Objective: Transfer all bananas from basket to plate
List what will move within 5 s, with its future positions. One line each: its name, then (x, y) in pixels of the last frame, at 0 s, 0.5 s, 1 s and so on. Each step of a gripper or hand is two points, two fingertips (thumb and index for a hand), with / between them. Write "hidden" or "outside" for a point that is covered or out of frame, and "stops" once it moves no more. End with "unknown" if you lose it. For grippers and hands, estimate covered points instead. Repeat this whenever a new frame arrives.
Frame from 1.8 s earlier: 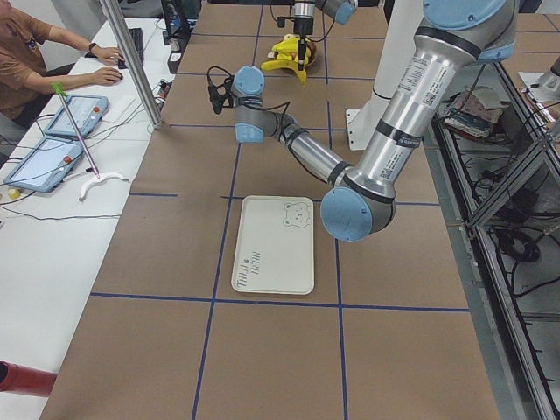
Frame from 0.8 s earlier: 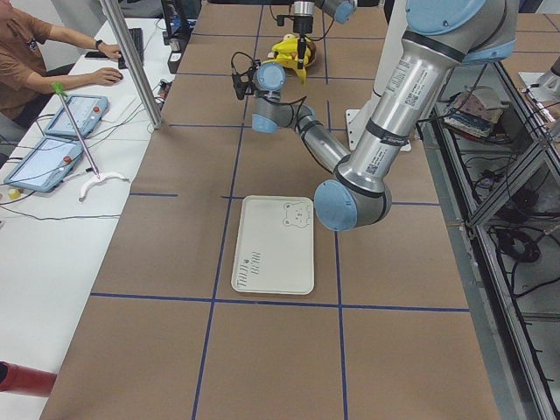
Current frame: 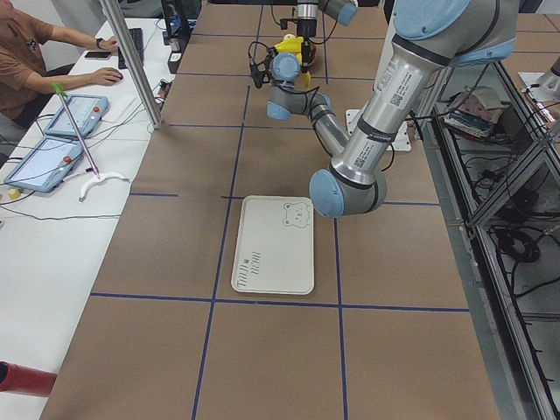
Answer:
yellow banana: (291, 72) (291, 72) (291, 72) (292, 73) (286, 111) (280, 152) (274, 191) (269, 222) (264, 254) (264, 263) (265, 267)
robot's left gripper: (277, 81)/(271, 58) (281, 76)/(275, 56) (280, 71)/(277, 62) (280, 72)/(277, 63) (271, 91)/(268, 83) (267, 139)/(265, 132) (264, 199)/(263, 192) (254, 238)/(252, 231) (251, 261)/(249, 254) (256, 268)/(253, 260) (250, 243)/(244, 223)
robot's right gripper: (304, 72)/(304, 72) (304, 73)/(304, 72) (304, 73)/(304, 72) (304, 69)/(304, 68) (298, 57)/(298, 57) (288, 50)/(289, 50) (286, 51)/(288, 50) (287, 51)/(288, 51) (286, 52)/(288, 51) (286, 51)/(288, 51) (281, 46)/(284, 44)

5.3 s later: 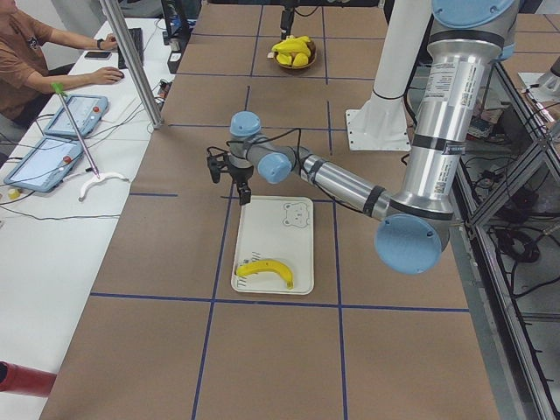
robot's left gripper: (243, 204)/(237, 184) (254, 166)/(245, 147) (261, 156)/(252, 139) (262, 154)/(255, 136) stops
robot's right gripper: (283, 39)/(287, 35) (292, 38)/(293, 29) (302, 46)/(300, 33) (305, 47)/(301, 34) (305, 50)/(300, 38) (305, 51)/(300, 40) (305, 52)/(300, 41) (305, 52)/(301, 42) (304, 51)/(300, 42) (302, 48)/(300, 43) (300, 46)/(298, 41)

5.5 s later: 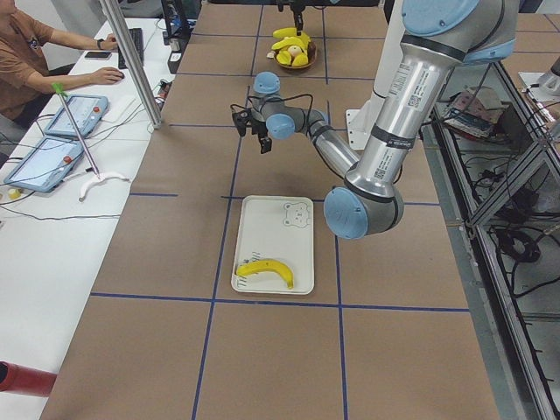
yellow banana: (291, 34) (286, 40) (285, 47) (288, 56) (291, 66) (294, 74) (295, 74) (296, 74) (289, 99) (279, 135) (268, 171)
hand on the left: (113, 48)/(119, 45) (113, 48)/(119, 45) (113, 48)/(119, 45) (111, 49)/(118, 45) (110, 49)/(118, 45) (108, 49)/(117, 46) (104, 51)/(113, 47) (100, 52)/(110, 49) (86, 41)/(92, 37) (67, 24)/(67, 20) (48, 7)/(42, 3)
hand on the right: (115, 70)/(124, 75) (115, 70)/(124, 75) (115, 70)/(124, 75) (115, 70)/(124, 75) (115, 70)/(124, 75) (114, 69)/(122, 73) (106, 63)/(113, 66) (98, 57)/(104, 59) (98, 55)/(105, 56) (103, 55)/(109, 56) (107, 54)/(114, 55)
robot's left gripper: (263, 153)/(255, 135) (263, 150)/(255, 132) (263, 120)/(255, 99) (273, 97)/(265, 75) (278, 87)/(271, 66) (283, 86)/(275, 64) (286, 82)/(281, 68) (285, 80)/(282, 71) (279, 87)/(276, 78) (262, 117)/(259, 109) (257, 174)/(254, 166)
robot's right gripper: (299, 34)/(298, 30) (295, 34)/(293, 31) (290, 48)/(288, 46) (290, 65)/(289, 64) (296, 71)/(295, 70) (300, 75)/(298, 74) (301, 75)/(299, 74) (301, 74)/(299, 74) (303, 68)/(299, 67) (300, 60)/(297, 60) (294, 58)/(292, 56)

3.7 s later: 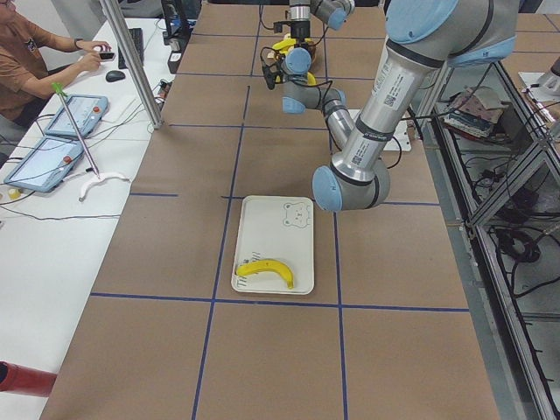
yellow banana: (297, 74) (286, 110) (275, 146) (267, 179) (268, 203) (268, 226) (269, 248) stops
hand on the left: (99, 52)/(109, 49) (80, 36)/(84, 32) (61, 19)/(59, 15) (46, 5)/(39, 1) stops
hand on the right: (95, 55)/(101, 57) (100, 55)/(106, 56) (104, 55)/(111, 56) (108, 54)/(115, 55) stops
robot's left gripper: (285, 81)/(282, 72) (274, 93)/(271, 85) (259, 132)/(256, 124) (258, 192)/(255, 184) (263, 231)/(260, 223) (263, 245)/(260, 238) (260, 248)/(258, 232) (259, 224)/(257, 204) (254, 182)/(249, 162) (259, 166)/(253, 147) (262, 164)/(255, 145)
robot's right gripper: (302, 73)/(299, 72) (302, 66)/(298, 65) (298, 59)/(295, 58) (294, 58)/(292, 56) (293, 59)/(291, 57) (293, 59)/(291, 57) (291, 57)/(290, 55) (289, 48)/(289, 45) (290, 43)/(293, 38) (290, 37)/(291, 30) (287, 36)/(289, 28)

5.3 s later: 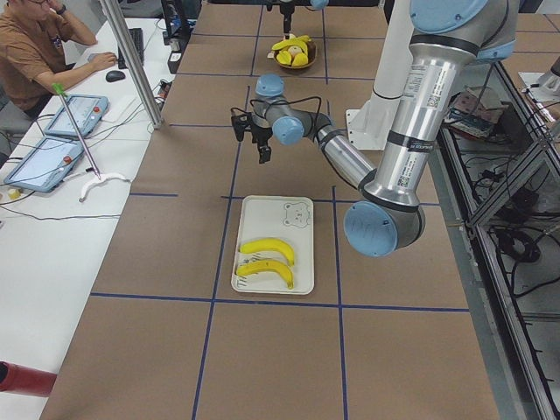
yellow banana: (291, 45) (291, 45) (291, 45) (291, 45) (290, 43) (289, 38) (281, 38) (278, 49) (282, 69) (286, 89) (288, 90)
robot's left gripper: (262, 162)/(255, 144) (262, 161)/(255, 142) (262, 161)/(255, 142) (262, 161)/(255, 142) (262, 160)/(255, 141) (261, 160)/(255, 141) (261, 160)/(255, 141) (263, 142)/(258, 123) (274, 112)/(267, 92) (278, 100)/(271, 80) (283, 99)/(277, 79)
robot's right gripper: (288, 39)/(289, 30) (290, 41)/(291, 33) (293, 44)/(293, 36) (294, 46)/(295, 38) (295, 46)/(296, 41) (295, 43)/(295, 39) (285, 34)/(285, 32) (279, 57)/(278, 55) (286, 81)/(285, 78) (292, 90)/(291, 87) (295, 92)/(294, 89)

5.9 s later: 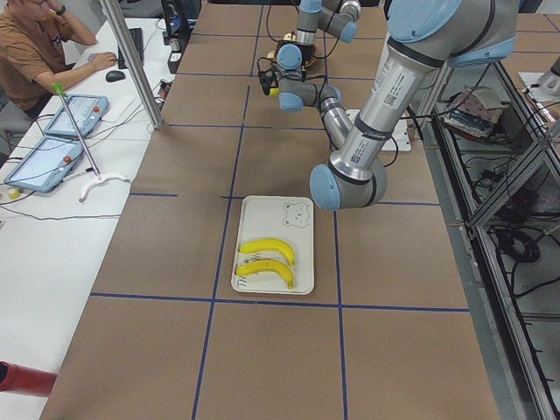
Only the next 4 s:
yellow banana: (292, 90) (288, 99) (284, 109) (280, 126) (274, 178) (274, 200) (275, 214) (276, 225) (276, 225)
robot's left gripper: (286, 98)/(282, 84) (285, 96)/(282, 89) (282, 98)/(280, 90) (270, 126)/(268, 119) (263, 180)/(262, 173) (266, 211)/(265, 204) (268, 218)/(266, 210) (268, 220)/(264, 202) (266, 199)/(264, 179)
robot's right gripper: (297, 93)/(295, 90) (299, 93)/(297, 90) (301, 89)/(297, 83) (303, 80)/(298, 76) (301, 79)/(297, 74) (299, 78)/(295, 73) (298, 77)/(294, 72) (295, 75)/(292, 70) (290, 55)/(289, 49)

